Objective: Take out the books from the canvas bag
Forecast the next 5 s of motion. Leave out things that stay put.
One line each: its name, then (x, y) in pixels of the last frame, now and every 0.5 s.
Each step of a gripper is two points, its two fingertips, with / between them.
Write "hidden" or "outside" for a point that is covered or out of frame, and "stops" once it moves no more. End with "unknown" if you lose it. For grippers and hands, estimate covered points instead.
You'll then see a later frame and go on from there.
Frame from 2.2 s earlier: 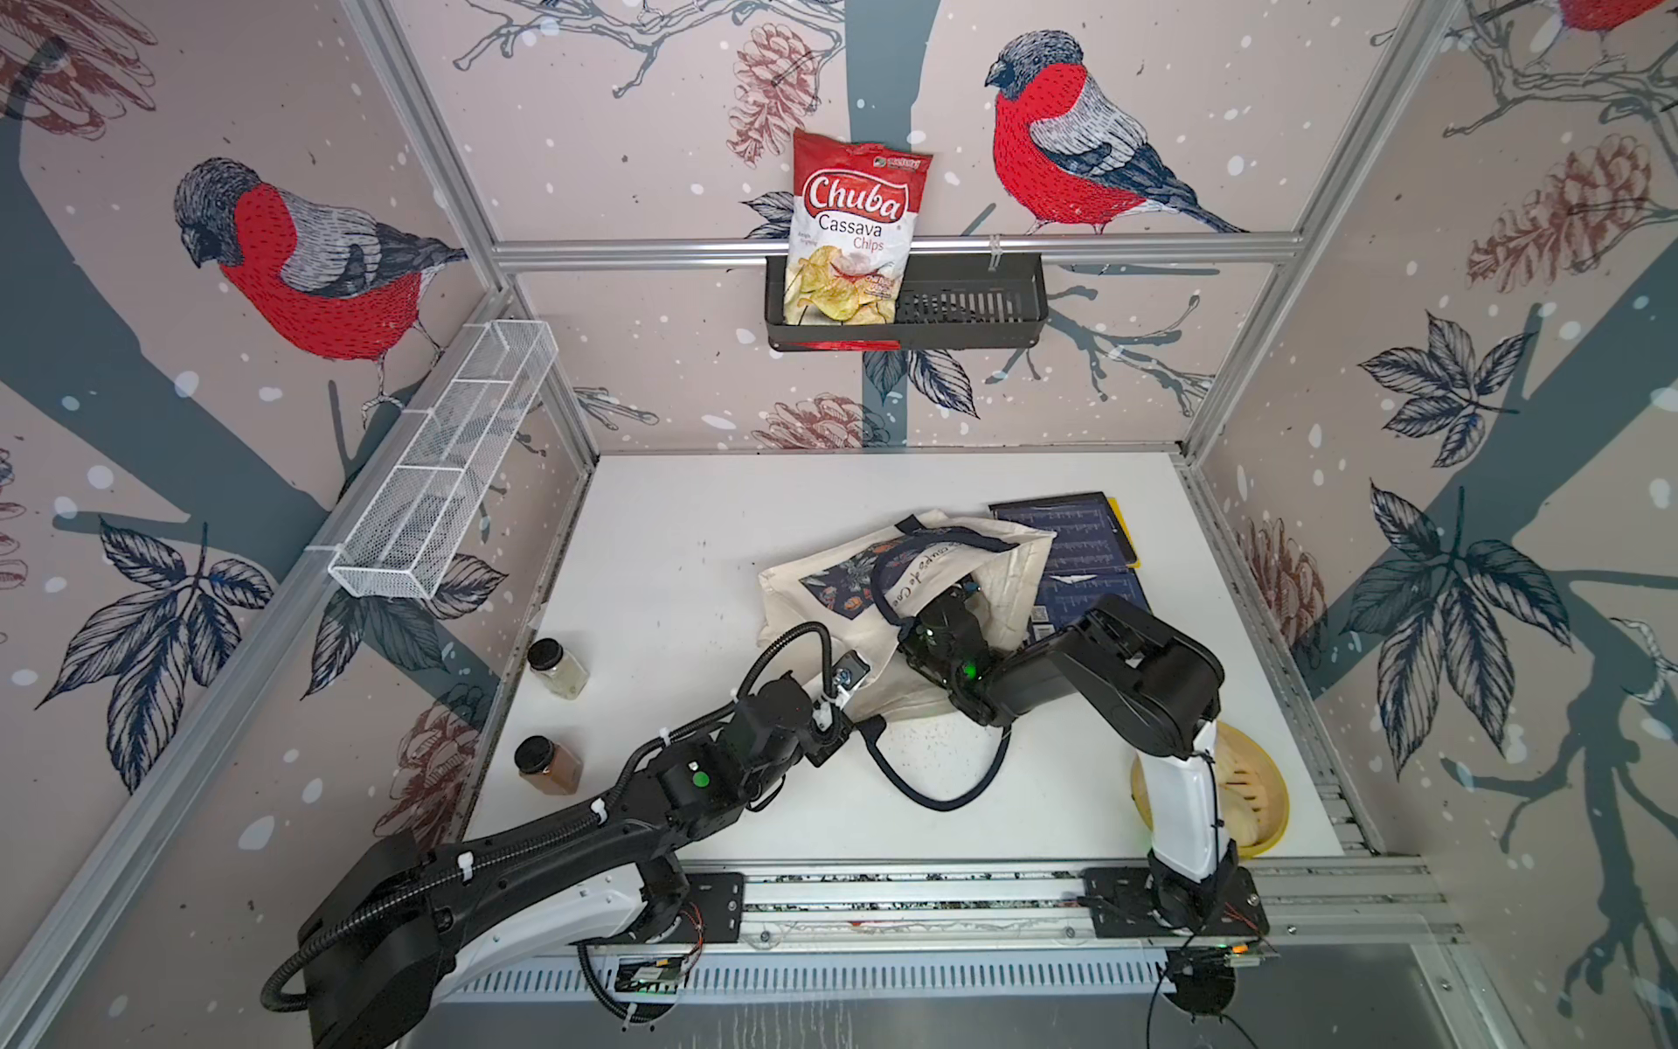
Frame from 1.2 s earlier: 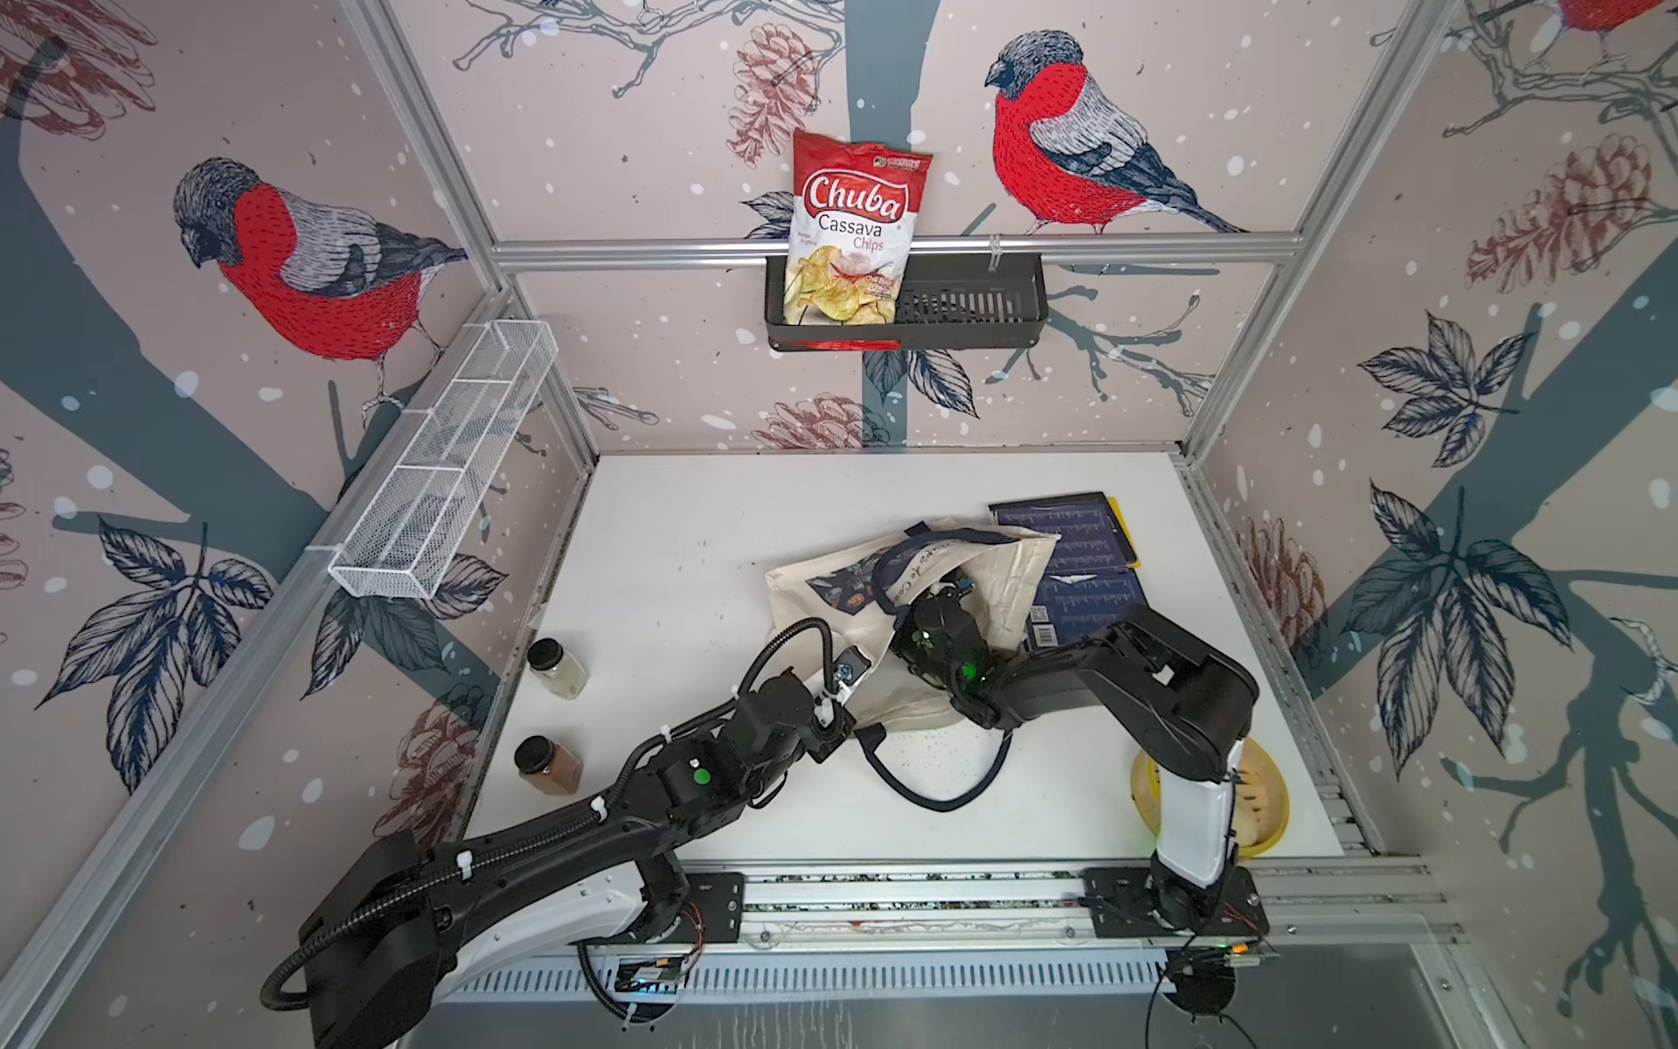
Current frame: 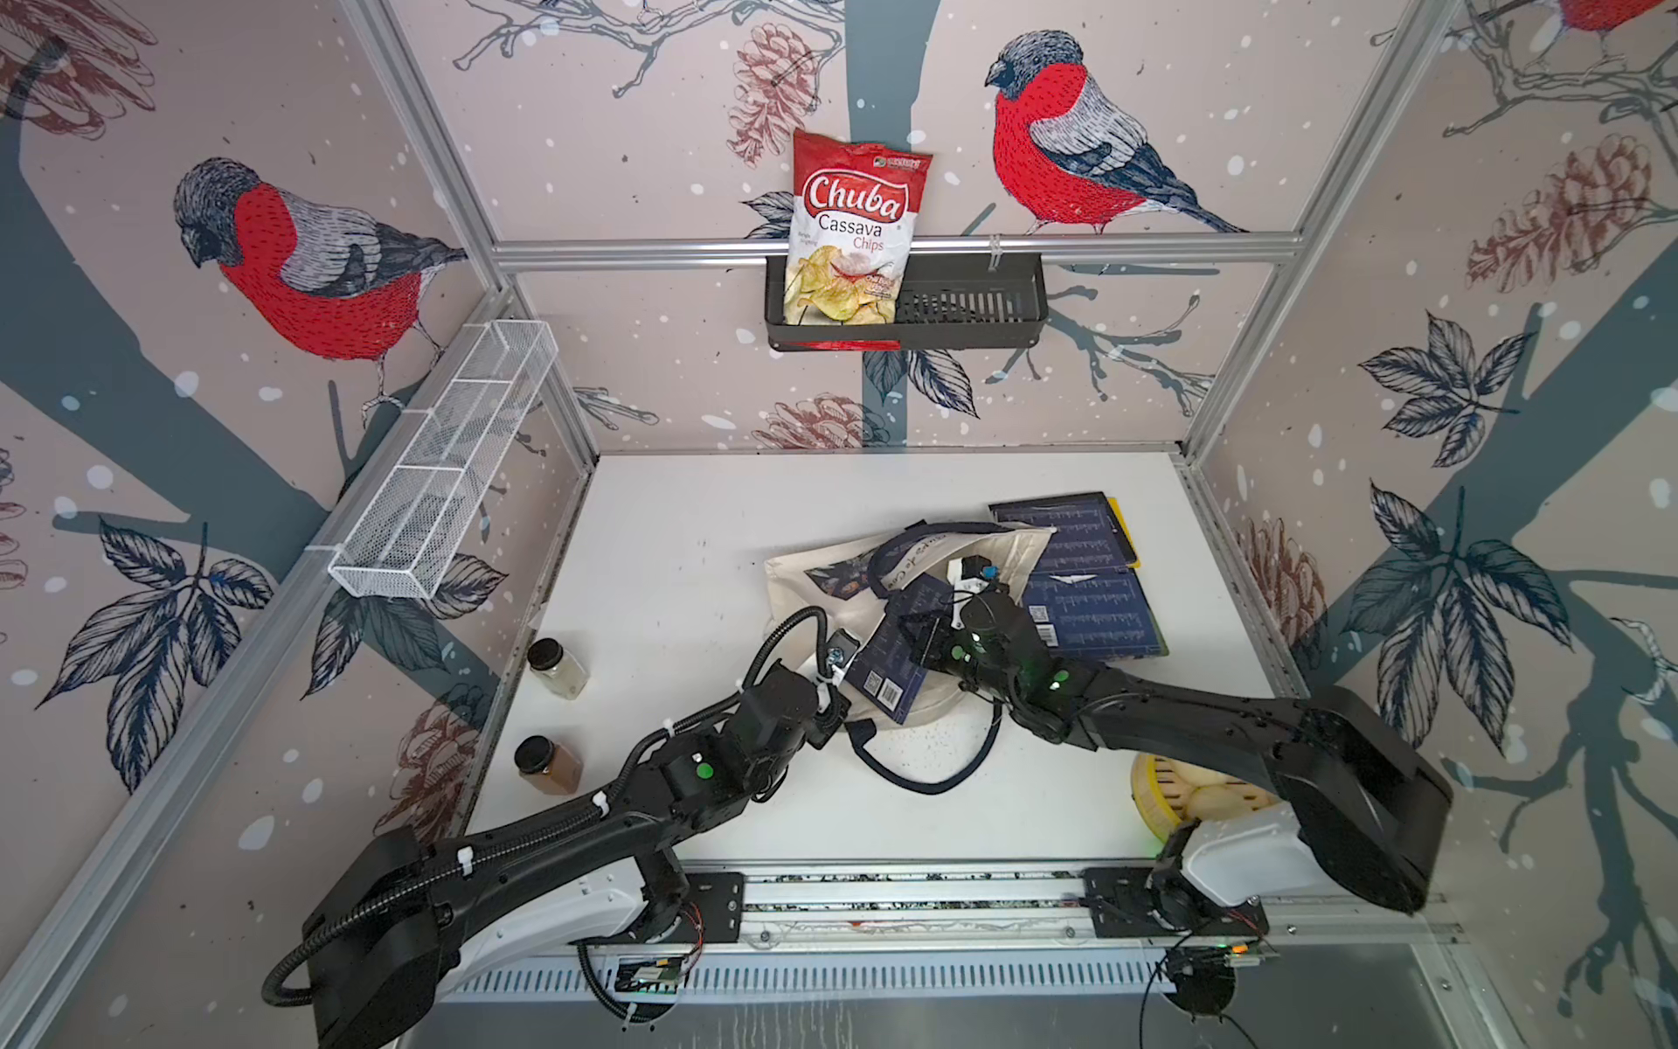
dark blue book: (902, 645) (931, 632) (979, 571) (1100, 498) (1132, 508) (1103, 524) (1088, 530) (1078, 534) stops
robot's right gripper: (900, 621)/(904, 622) (929, 612)/(934, 612) (973, 565)/(977, 565) (1095, 471)/(1099, 473) (1166, 492)/(1168, 496) (1108, 511)/(1110, 516) (1083, 512)/(1084, 517) (1075, 527)/(1076, 532) (1074, 523)/(1077, 554) (1087, 526)/(1090, 564) (1086, 536)/(1088, 576)

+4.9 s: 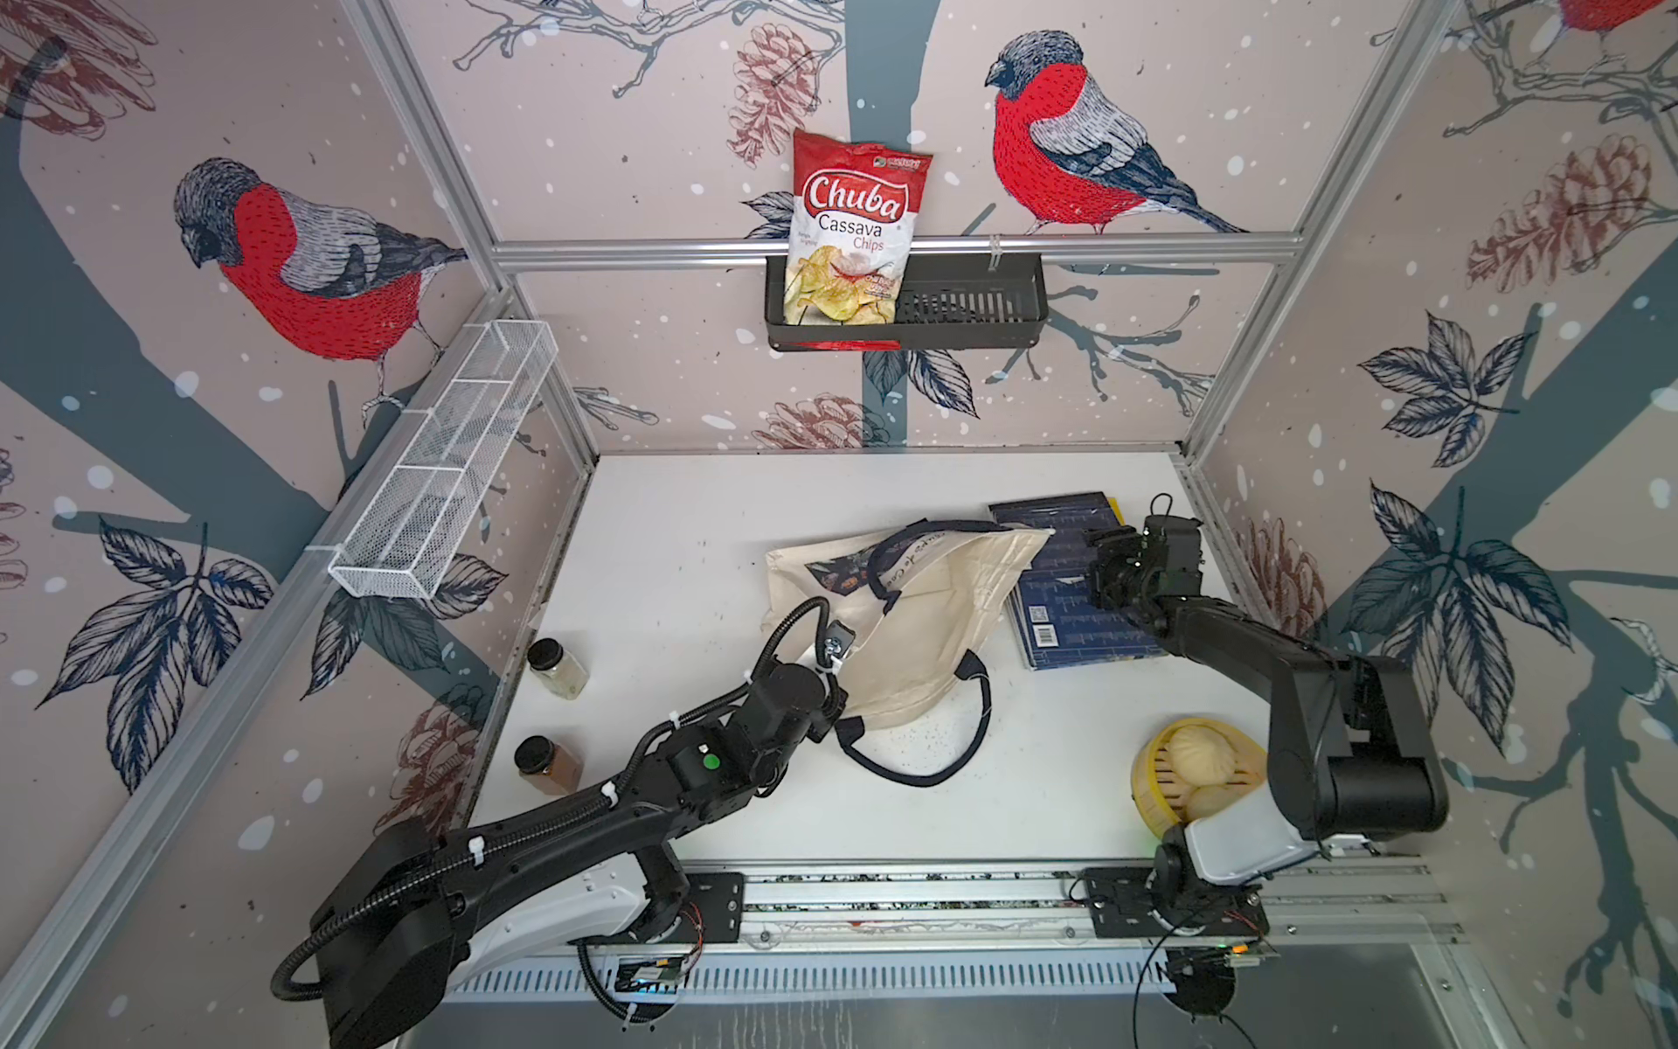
robot's left gripper: (823, 654)/(826, 656) (823, 654)/(826, 656) (823, 654)/(826, 656) (823, 651)/(826, 653) (823, 649)/(826, 651) (823, 648)/(826, 651) (824, 648)/(827, 650) (824, 649)/(828, 651) (824, 649)/(827, 651) (816, 640)/(844, 659) (790, 614)/(857, 658)
robot's right gripper: (1084, 531)/(1087, 570) (1107, 536)/(1107, 578) (1090, 541)/(1095, 584) (996, 640)/(1013, 676) (923, 694)/(951, 732) (884, 670)/(907, 706) (885, 681)/(896, 699) (881, 689)/(892, 709) (899, 682)/(901, 685) (904, 672)/(904, 673) (903, 664)/(904, 665)

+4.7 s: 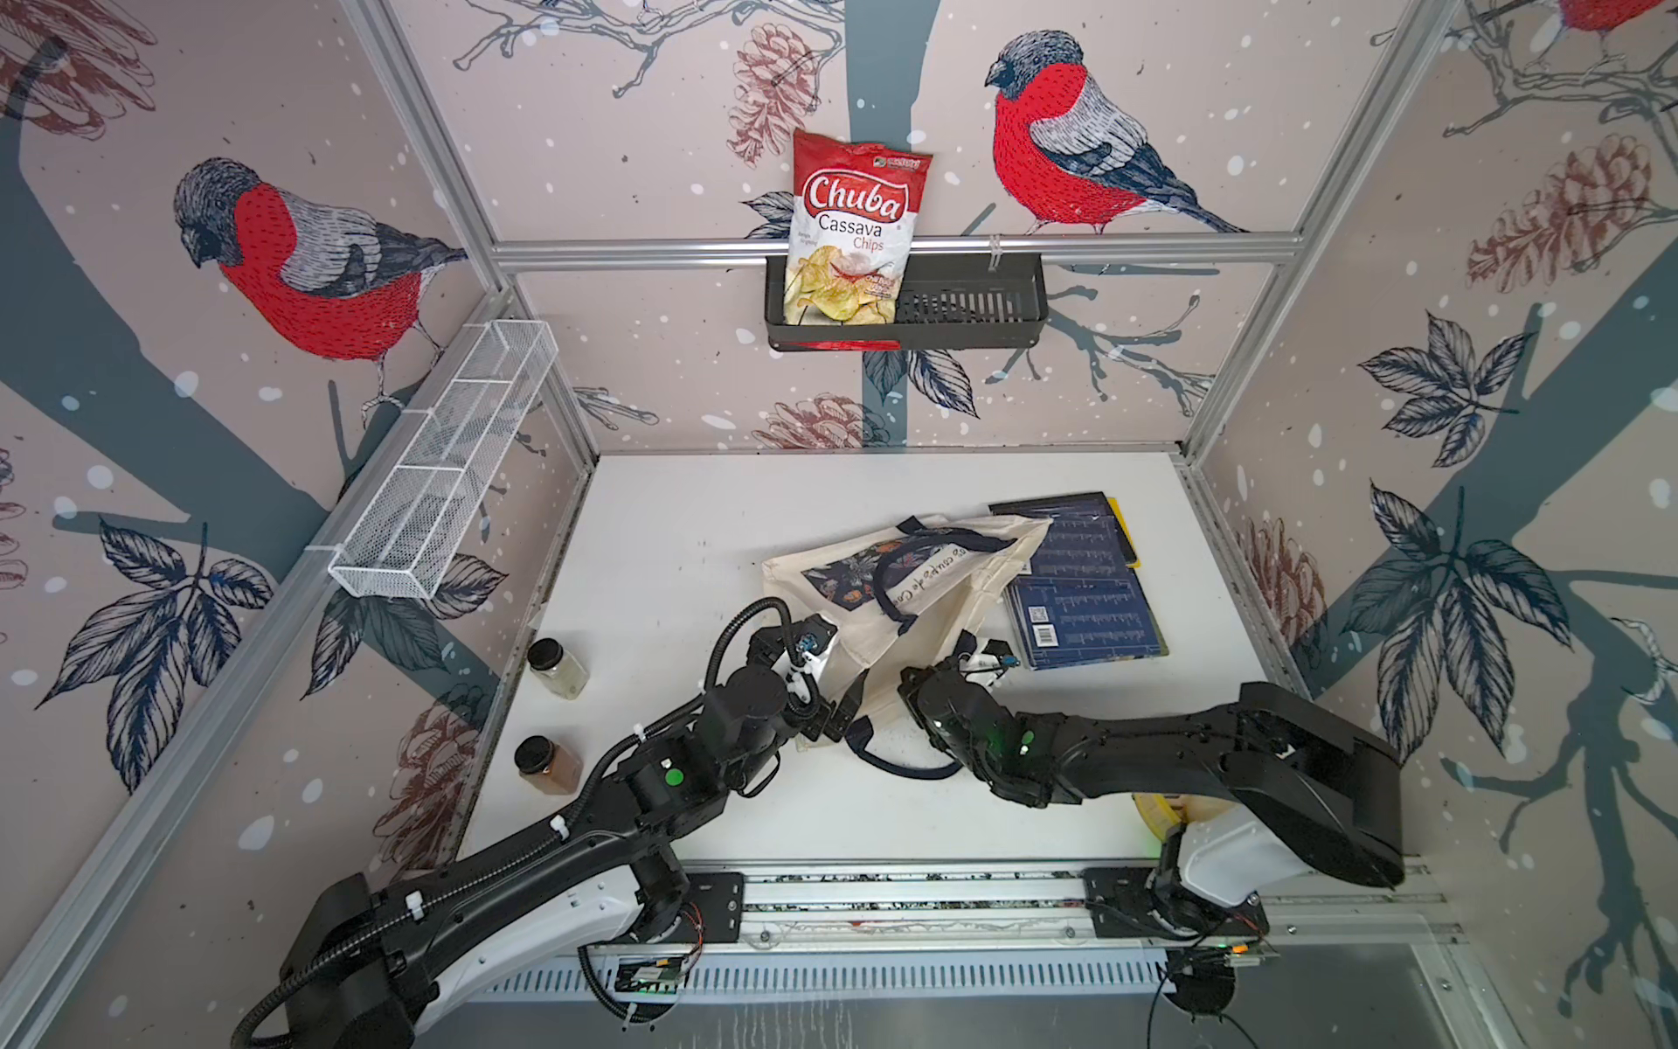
cream canvas tote bag: (902, 603) (902, 592) (897, 562) (890, 540) stops
robot's left gripper: (800, 625)/(864, 670) (759, 602)/(833, 640) (734, 595)/(813, 622) (735, 594)/(814, 622) (736, 595)/(814, 622) (739, 594)/(816, 622) (739, 593)/(816, 621) (739, 593)/(816, 620) (739, 592)/(816, 620) (740, 589)/(818, 614) (714, 597)/(794, 603)
robot's right gripper: (904, 671)/(904, 672) (901, 651)/(902, 653) (882, 604)/(883, 605) (875, 579)/(882, 587) (871, 557)/(889, 577) (871, 536)/(894, 564) (879, 520)/(907, 552) (867, 502)/(902, 535) (875, 492)/(921, 525) (1001, 475)/(1052, 505) (1144, 507)/(1207, 546)

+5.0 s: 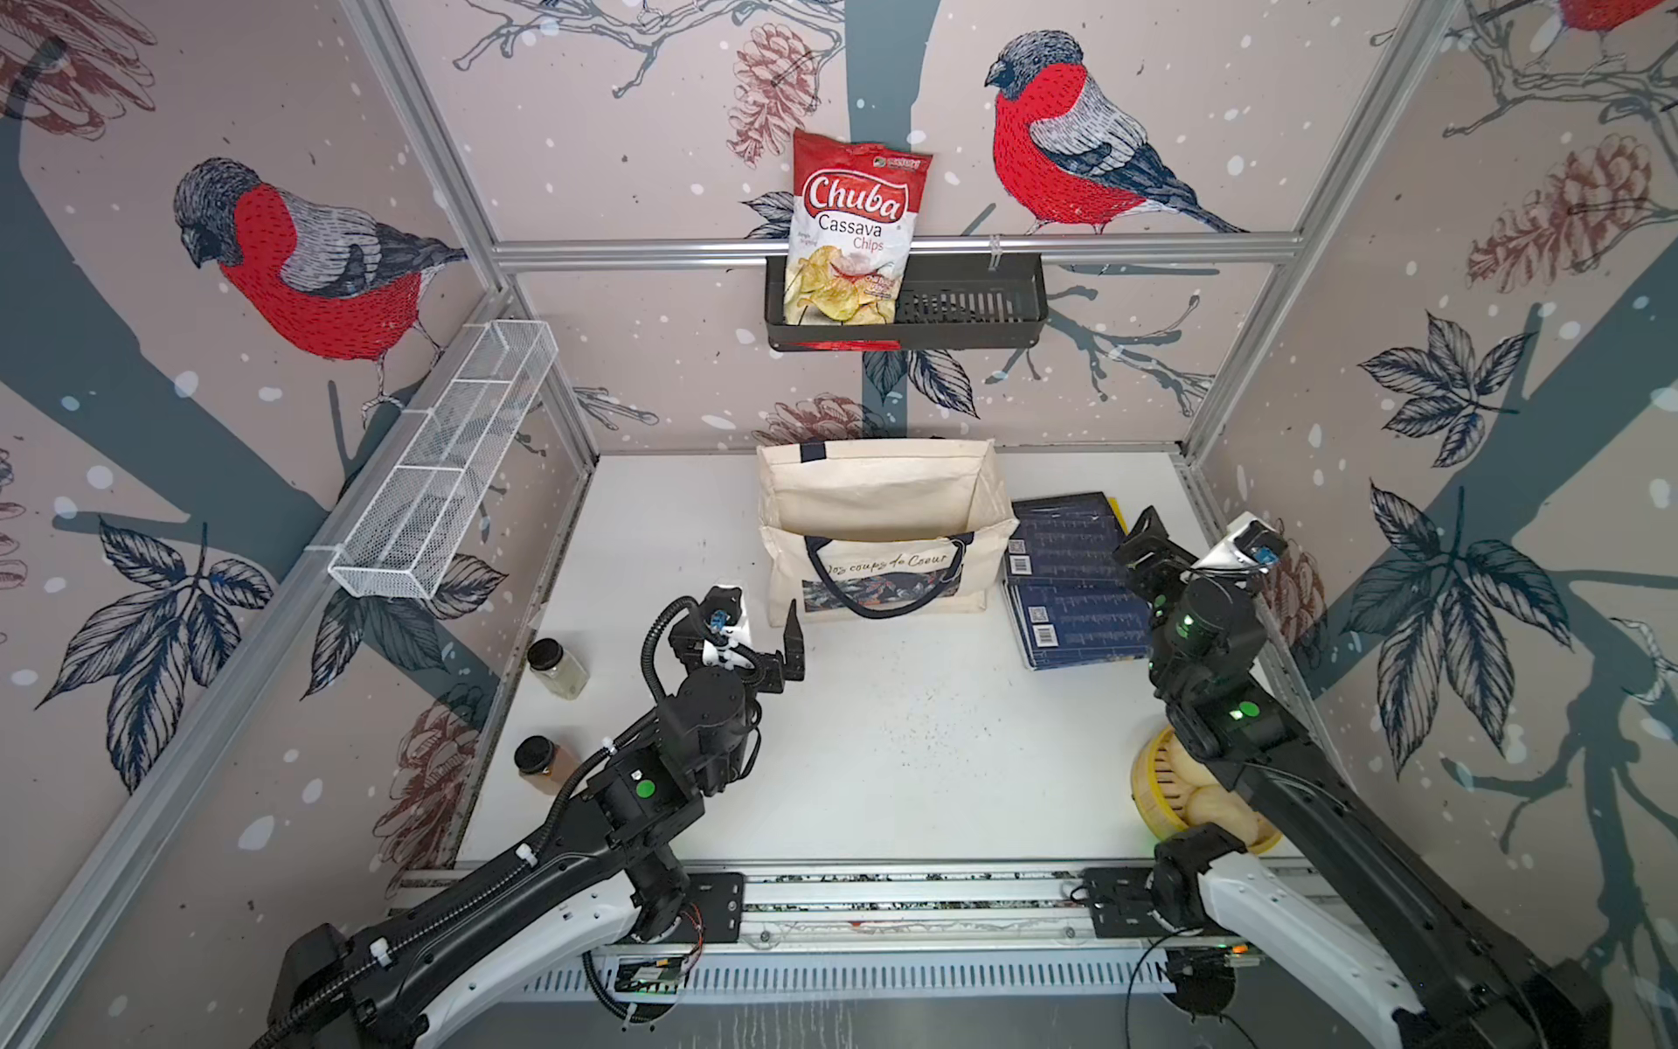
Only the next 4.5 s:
robot's left gripper: (711, 598)/(791, 602) (676, 623)/(755, 615) (662, 629)/(741, 620) (627, 631)/(702, 615) (631, 607)/(700, 596) (641, 599)/(706, 590) stops
robot's right gripper: (1147, 510)/(1211, 550) (1154, 560)/(1222, 595) (1144, 586)/(1212, 616) (1134, 585)/(1201, 609) stops

